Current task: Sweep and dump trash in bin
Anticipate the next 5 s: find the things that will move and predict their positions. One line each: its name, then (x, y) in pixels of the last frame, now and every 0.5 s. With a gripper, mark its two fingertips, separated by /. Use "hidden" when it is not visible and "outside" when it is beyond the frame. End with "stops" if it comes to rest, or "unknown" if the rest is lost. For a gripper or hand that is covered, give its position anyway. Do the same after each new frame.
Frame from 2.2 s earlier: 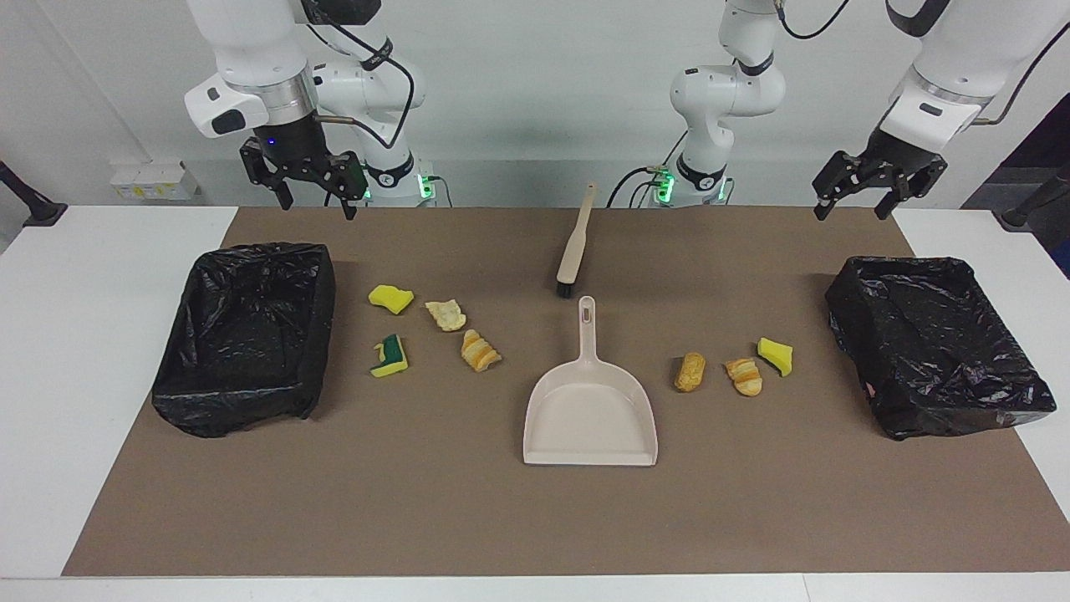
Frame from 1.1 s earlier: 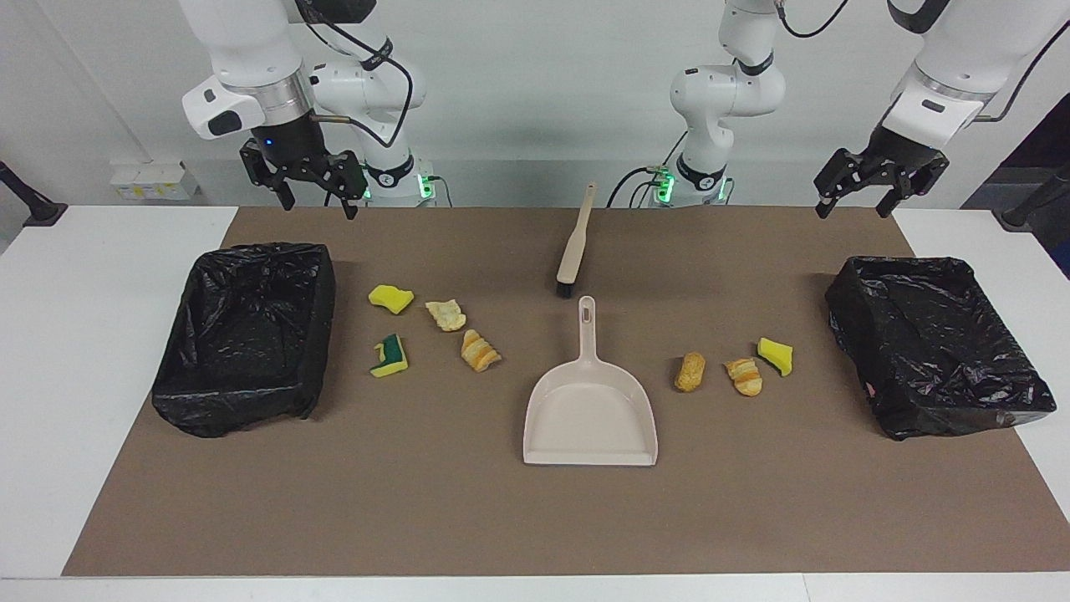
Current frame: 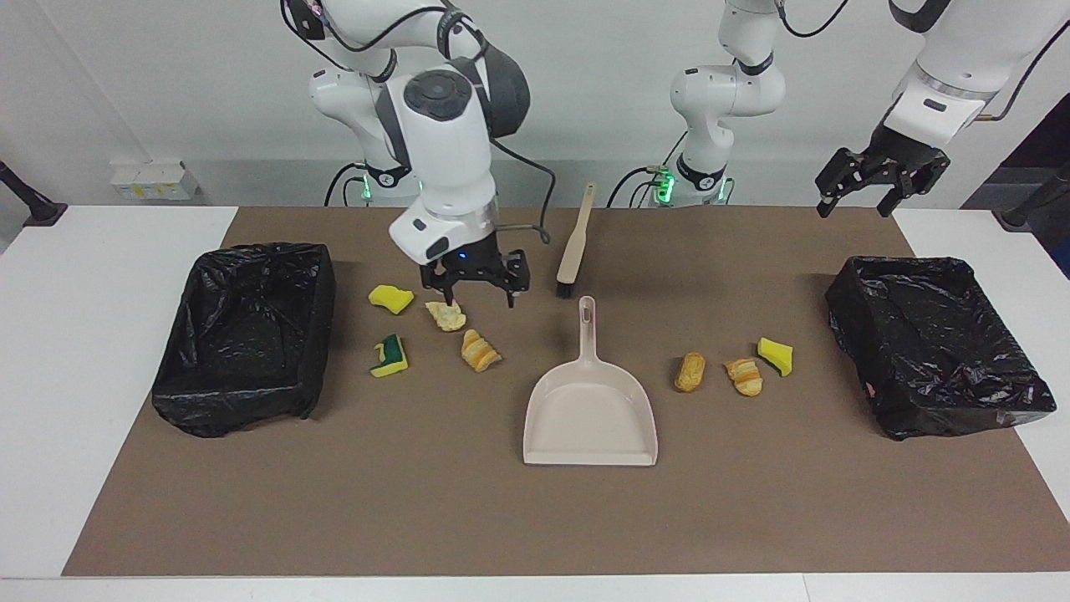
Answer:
beige dustpan: (590, 410) (590, 410) (590, 410) (590, 410) (590, 410) (590, 410) (592, 410) (591, 420) (579, 430) (570, 419) (575, 394)
robot's left gripper: (825, 213)/(881, 212) (823, 212)/(878, 211) (837, 214)/(890, 211) (830, 218)/(883, 215) (817, 214)/(869, 213) (810, 207)/(862, 207) (805, 208)/(856, 208) (790, 207)/(842, 210) (689, 175)/(736, 190) (595, 184)/(637, 198) (560, 212)/(597, 222)
robot's right gripper: (454, 303)/(510, 305) (541, 347)/(592, 349) (570, 344)/(617, 343) (570, 346)/(617, 345) (570, 346)/(616, 345) (568, 343)/(612, 341) (577, 344)/(602, 344) (576, 349)/(592, 349) (533, 374)/(549, 368) (506, 379)/(516, 368) (503, 377)/(505, 362)

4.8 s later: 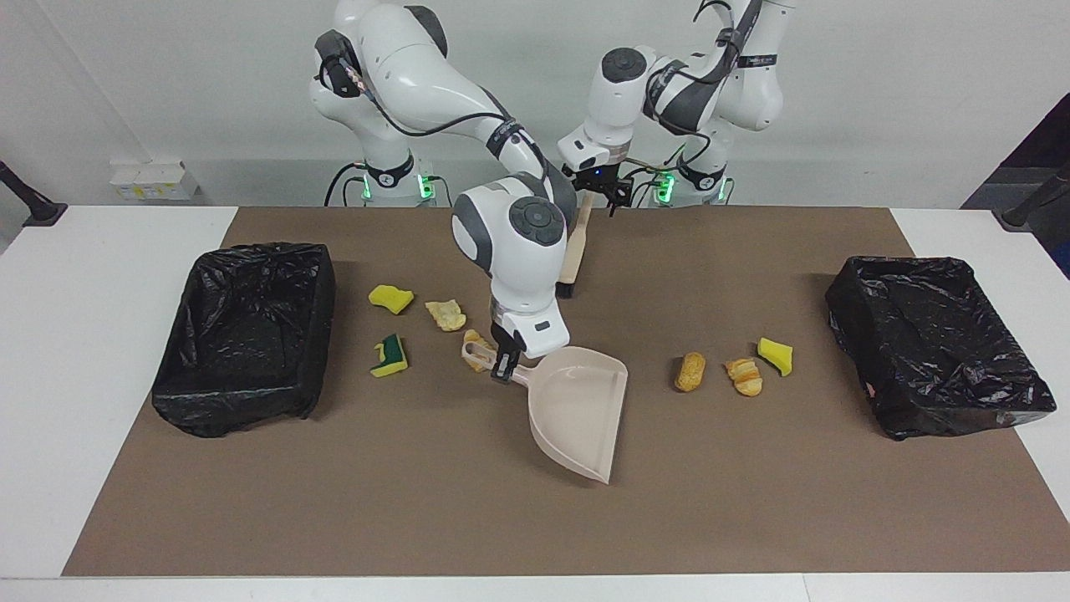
beige dustpan: (573, 405) (577, 378) (577, 371) (575, 368) (582, 363) stops
beige hand brush with black bristles: (573, 249) (575, 249) (577, 248) (595, 239) (694, 245) (803, 277) (820, 301) (792, 328) (742, 340) (672, 336) (637, 320)
oval brown bread roll: (690, 371) (690, 371) (690, 371) (690, 371) (690, 371) (690, 371) (690, 371) (690, 371) (675, 371) (617, 373) (562, 377)
striped croissant piece: (744, 376) (744, 376) (744, 376) (744, 376) (744, 376) (744, 376) (744, 376) (741, 377) (712, 385) (646, 387) (595, 379)
yellow sponge wedge: (776, 355) (776, 355) (776, 355) (776, 355) (776, 355) (776, 355) (776, 355) (763, 356) (718, 361) (644, 359) (592, 351)
robot's left gripper: (568, 204)/(608, 214) (559, 213)/(596, 222) (573, 212)/(591, 216) (597, 200)/(607, 202) (681, 186)/(692, 187) (779, 230)/(790, 228) (788, 258)/(799, 255) (770, 285)/(781, 283) (719, 297)/(730, 297) (653, 289)/(664, 290) (614, 274)/(625, 277)
robot's right gripper: (503, 382)/(508, 368) (507, 374)/(507, 359) (510, 368)/(508, 353) stops

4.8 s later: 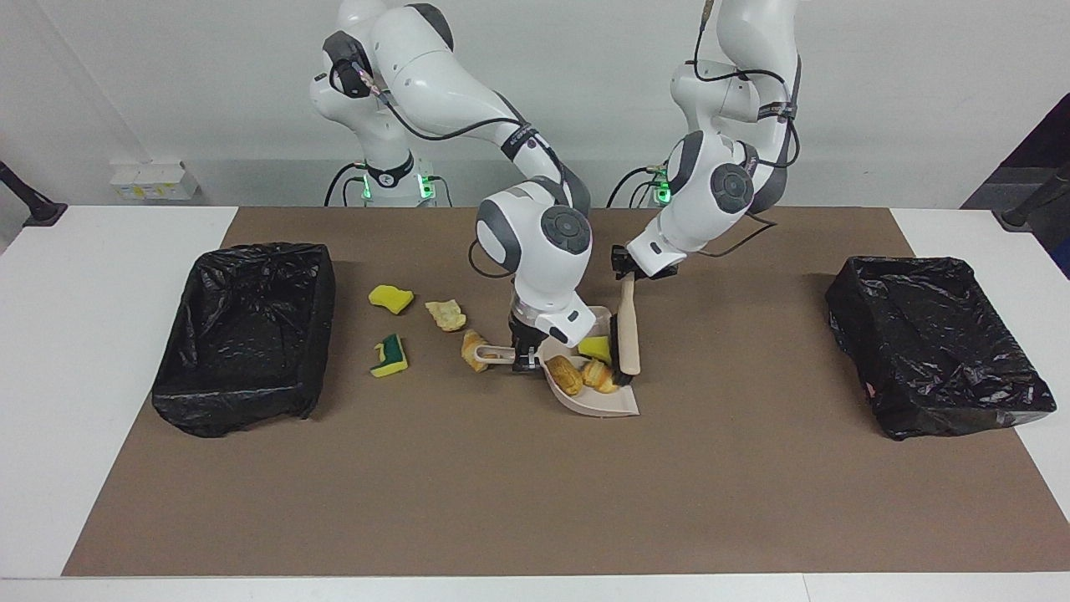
beige dustpan: (587, 363) (579, 369) (531, 358) (420, 336) (272, 314) (224, 302) (207, 299) (187, 296) (191, 294) (236, 300) (372, 345)
beige hand brush with black bristles: (625, 326) (653, 312) (665, 287) (634, 273) (617, 271) (612, 272) stops
oval brown bread roll: (565, 375) (556, 381) (508, 370) (396, 349) (244, 329) (197, 312) (215, 311) (236, 327) hidden hidden (227, 341)
striped croissant piece: (599, 376) (590, 383) (546, 372) (438, 350) (289, 328) (241, 317) (251, 321) (285, 327) (298, 328) stops
yellow sponge wedge: (595, 348) (586, 355) (543, 343) (438, 320) (295, 299) (249, 289) (250, 290) (274, 293) (283, 293) stops
robot's left gripper: (618, 277)/(628, 280) (624, 259)/(635, 260) (654, 234)/(666, 232) (602, 229)/(613, 228) (600, 231)/(611, 230) (597, 232)/(608, 231) (588, 233)/(625, 230) (604, 240)/(643, 236) (638, 254)/(678, 249) (745, 259)/(789, 254) (809, 239)/(858, 235)
robot's right gripper: (517, 370)/(515, 355) (515, 372)/(513, 358) (469, 367)/(469, 352) (350, 337)/(353, 322) (183, 319)/(191, 304) (132, 291)/(139, 277) (117, 286)/(122, 271) (100, 273)/(104, 258) (80, 255)/(85, 239) (140, 259)/(148, 246) (296, 291)/(310, 281)

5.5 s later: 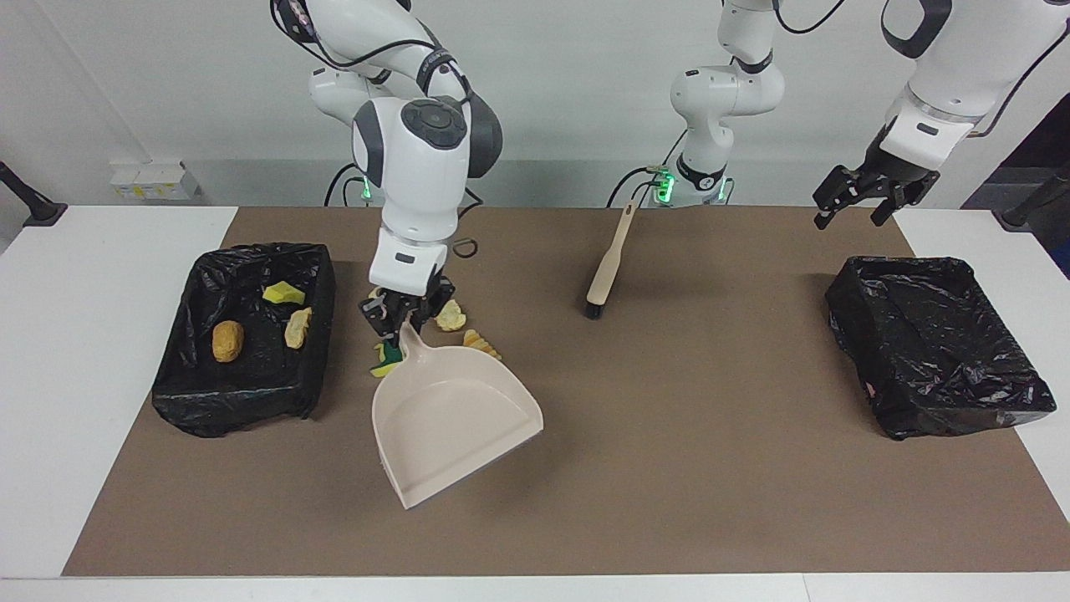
beige dustpan: (448, 415) (517, 430) (583, 440) (611, 439) (615, 435) (621, 430) stops
robot's left gripper: (822, 225)/(874, 222) (819, 204)/(873, 201) stops
robot's right gripper: (394, 343)/(412, 337) (497, 377)/(515, 375) (566, 370)/(583, 369) (588, 370)/(604, 369) (591, 365)/(607, 364) (599, 358)/(616, 356) (602, 343)/(630, 339) (604, 269)/(645, 271) (611, 226)/(652, 238) (602, 234)/(633, 249) (604, 226)/(633, 239)

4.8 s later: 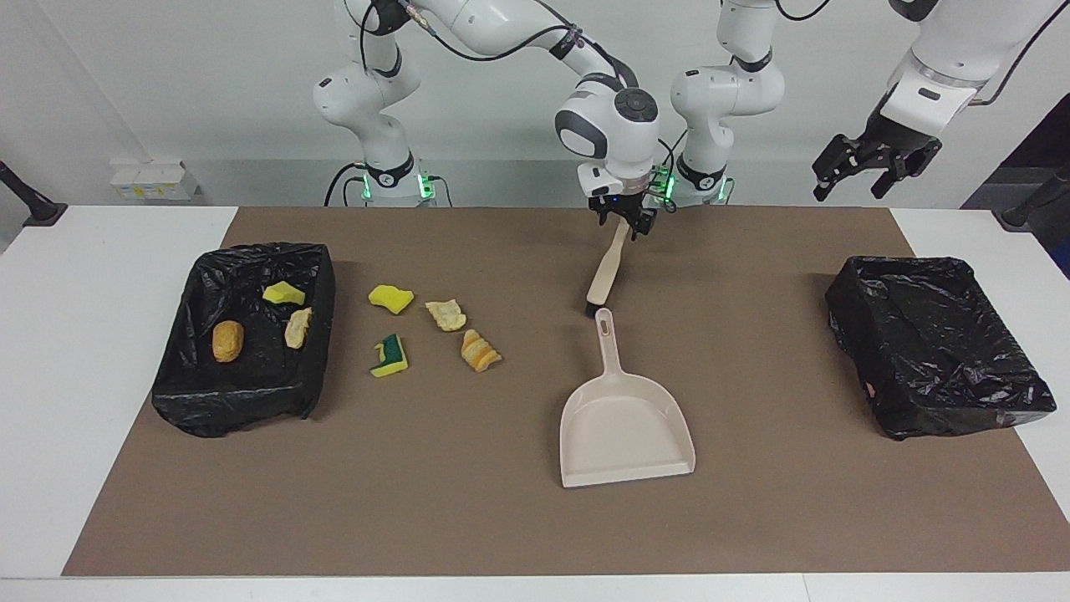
beige dustpan: (624, 425) (624, 425) (624, 425) (624, 425) (624, 425) (624, 425) (624, 425) (624, 425) (622, 425) (621, 420) (650, 365)
beige hand brush with black bristles: (607, 269) (603, 268) (595, 266) (576, 265) (490, 250) (409, 245) (390, 253) (411, 287) (438, 330) (435, 352) (413, 357)
yellow sponge piece: (391, 298) (391, 298) (391, 298) (391, 298) (391, 298) (391, 298) (391, 298) (409, 313) (435, 358) (449, 388) (446, 388)
green and yellow sponge piece: (390, 355) (390, 355) (390, 355) (390, 355) (390, 355) (390, 355) (390, 355) (390, 360) (390, 392) (382, 417) (357, 417)
pale bread scrap: (446, 314) (446, 314) (446, 314) (446, 314) (446, 314) (446, 314) (446, 314) (450, 316) (471, 329) stops
striped croissant piece: (480, 351) (480, 351) (480, 351) (480, 351) (480, 351) (480, 351) (480, 351) (481, 351) (487, 352) (502, 358) (502, 358)
robot's left gripper: (821, 197)/(875, 194) (821, 197)/(875, 194) (821, 197)/(874, 194) (818, 201)/(871, 198) (772, 255)/(825, 251) (653, 333)/(703, 330) (593, 346)/(639, 345) (585, 344)/(629, 344) (603, 349)/(619, 349) (635, 341)/(651, 346) (715, 285)/(729, 295)
robot's right gripper: (604, 225)/(633, 239) (604, 227)/(630, 239) (613, 232)/(623, 236) (604, 232)/(613, 236) (527, 214)/(536, 221) (443, 202)/(451, 211) (420, 215)/(428, 223) (442, 253)/(450, 259) (472, 297)/(481, 304) (468, 310)/(478, 317) (442, 303)/(454, 308)

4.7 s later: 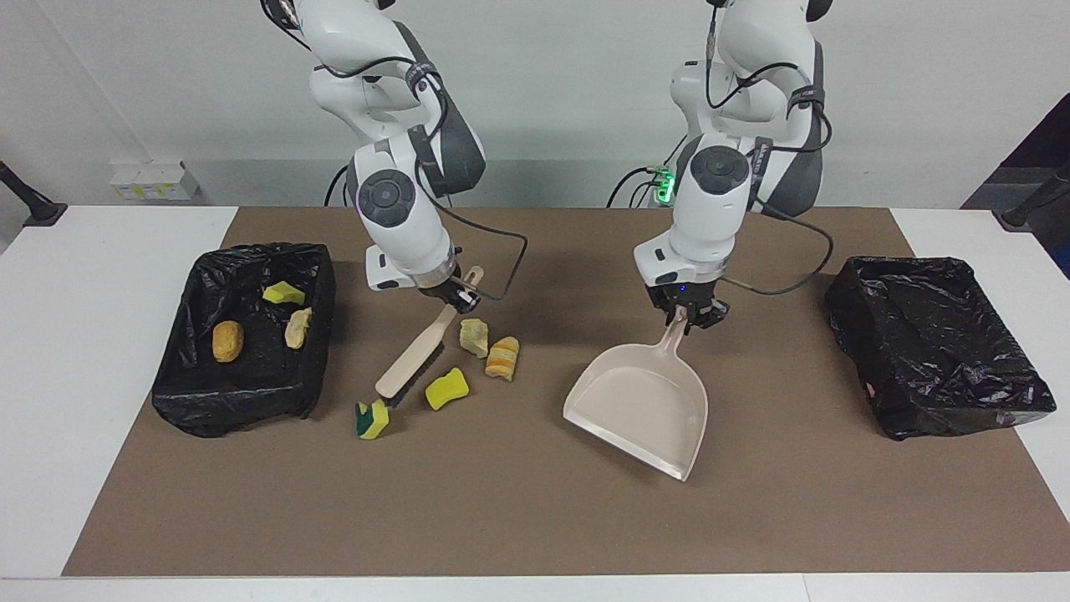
beige dustpan: (642, 401) (656, 335) (644, 328) (639, 331) (625, 330) (610, 327) (600, 323) (597, 321) (595, 319) (594, 319) (587, 316)
beige hand brush with black bristles: (420, 350) (407, 364) (348, 398) (356, 407) (439, 383) (456, 366) (428, 359) (485, 352) (539, 338) (560, 317) (499, 320)
yellow sponge piece: (446, 388) (446, 388) (446, 388) (446, 388) (491, 373) (515, 365) (516, 364) (550, 353) (583, 333) (606, 306) (601, 304)
green and yellow sponge piece: (371, 420) (345, 414) (342, 413) (354, 409) (433, 385) (475, 376) (480, 380) (528, 377) (575, 365) (605, 343) (592, 341)
pale bread scrap: (475, 336) (475, 336) (475, 336) (475, 336) (476, 336) (476, 336) (477, 336) (495, 327) (508, 322) stops
striped croissant piece: (502, 358) (502, 358) (502, 358) (502, 358) (521, 343) (532, 334) (532, 334) (537, 331) (550, 320) (573, 298) (564, 296)
robot's left gripper: (671, 323)/(687, 330) (715, 268)/(727, 279) (696, 275)/(707, 286) (692, 276)/(702, 287) (682, 276)/(691, 287) (664, 277)/(674, 288) (655, 274)/(664, 285) (651, 273)/(660, 284) (651, 273)/(660, 284) (651, 273)/(660, 284) (643, 270)/(651, 281)
robot's right gripper: (452, 304)/(462, 310) (427, 307)/(440, 311) (351, 338)/(366, 340) (345, 354)/(360, 355) (431, 326)/(444, 324) (450, 297)/(464, 296) (413, 304)/(427, 303) (443, 308)/(456, 305) (522, 295)/(534, 292) (545, 267)/(557, 264) (484, 269)/(496, 268)

